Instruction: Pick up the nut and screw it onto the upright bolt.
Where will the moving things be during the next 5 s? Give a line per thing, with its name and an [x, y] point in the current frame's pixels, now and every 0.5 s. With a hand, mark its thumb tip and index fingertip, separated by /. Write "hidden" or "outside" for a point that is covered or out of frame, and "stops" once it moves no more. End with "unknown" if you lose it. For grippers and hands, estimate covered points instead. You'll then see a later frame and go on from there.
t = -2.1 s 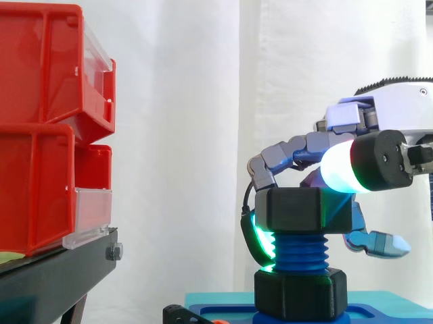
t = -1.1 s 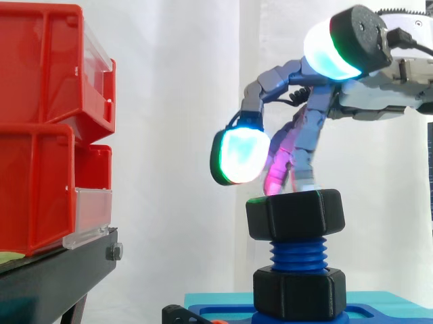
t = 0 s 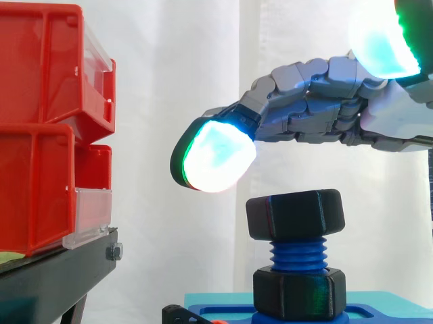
black hex nut: [296, 215] [296, 215] [302, 215] [302, 216] [299, 218] [299, 221] [299, 221] [299, 221] [299, 221] [299, 221] [307, 220]
robot hand with glowing fingertips: [352, 30]/[208, 189] [338, 73]/[212, 229] [329, 90]/[223, 237] [322, 106]/[247, 242] [319, 120]/[276, 244] [326, 94]/[286, 207] [336, 12]/[235, 140] [341, 36]/[209, 173] [338, 47]/[200, 197] [334, 69]/[211, 225] [330, 88]/[228, 234]

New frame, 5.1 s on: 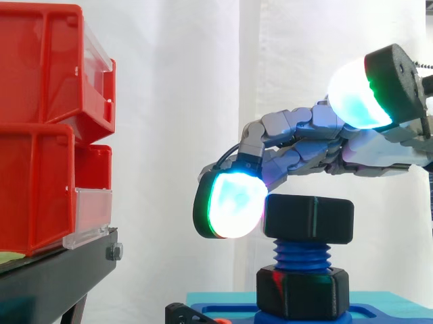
black hex nut: [309, 219] [305, 221] [300, 223] [297, 224] [297, 224] [297, 224] [297, 224] [297, 224] stops
robot hand with glowing fingertips: [329, 91]/[231, 235] [324, 101]/[244, 232] [323, 113]/[272, 232] [324, 115]/[297, 224] [319, 71]/[231, 180] [342, 67]/[206, 178] [337, 89]/[206, 201] [334, 112]/[211, 225] [331, 122]/[230, 234] [322, 131]/[269, 244] [324, 138]/[282, 250]

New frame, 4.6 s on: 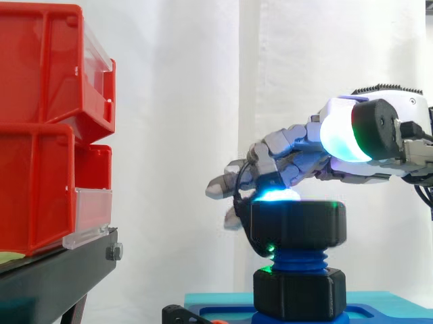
robot hand with glowing fingertips: [321, 134]/[283, 250] [324, 139]/[281, 250] [320, 66]/[208, 163] [337, 62]/[196, 175] [345, 93]/[200, 204] [352, 131]/[214, 232] [346, 130]/[230, 230] [341, 130]/[246, 228] [343, 143]/[272, 236] [345, 155]/[298, 243] [343, 117]/[284, 208]

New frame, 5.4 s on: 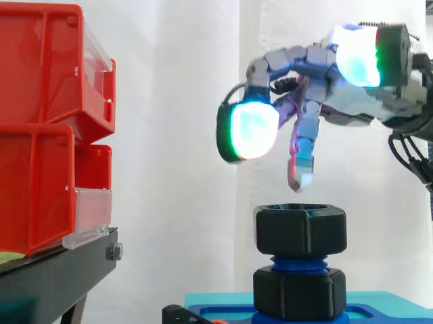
robot hand with glowing fingertips: [338, 59]/[252, 157] [347, 87]/[236, 176] [357, 114]/[220, 195] [358, 123]/[219, 203] [358, 140]/[218, 219] [356, 160]/[219, 238] [351, 164]/[244, 246] [348, 194]/[284, 263] [354, 166]/[302, 260] [344, 15]/[222, 103] [336, 55]/[188, 155]

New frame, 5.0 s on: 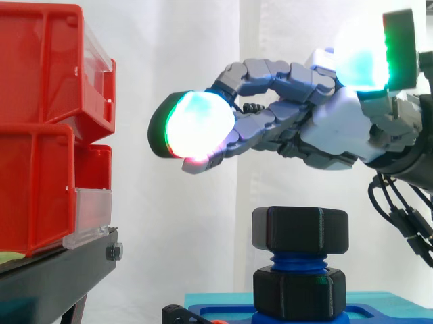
robot hand with glowing fingertips: [336, 55]/[188, 155] [349, 107]/[202, 204] [356, 145]/[217, 240] [355, 153]/[227, 247] [354, 151]/[233, 244] [352, 152]/[237, 245] [351, 148]/[250, 245] [350, 142]/[271, 245] [352, 144]/[309, 250] [351, 57]/[276, 166] [340, 81]/[227, 177]

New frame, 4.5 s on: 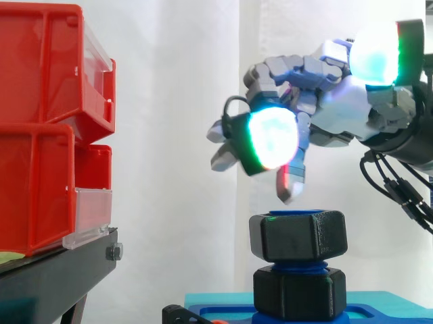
robot hand with glowing fingertips: [351, 57]/[276, 166] [340, 81]/[227, 177] [334, 109]/[191, 194] [346, 147]/[205, 232] [344, 149]/[217, 241] [341, 150]/[232, 244] [339, 142]/[247, 243] [341, 136]/[271, 241] [341, 119]/[287, 227] [330, 56]/[267, 170] [316, 39]/[234, 149]

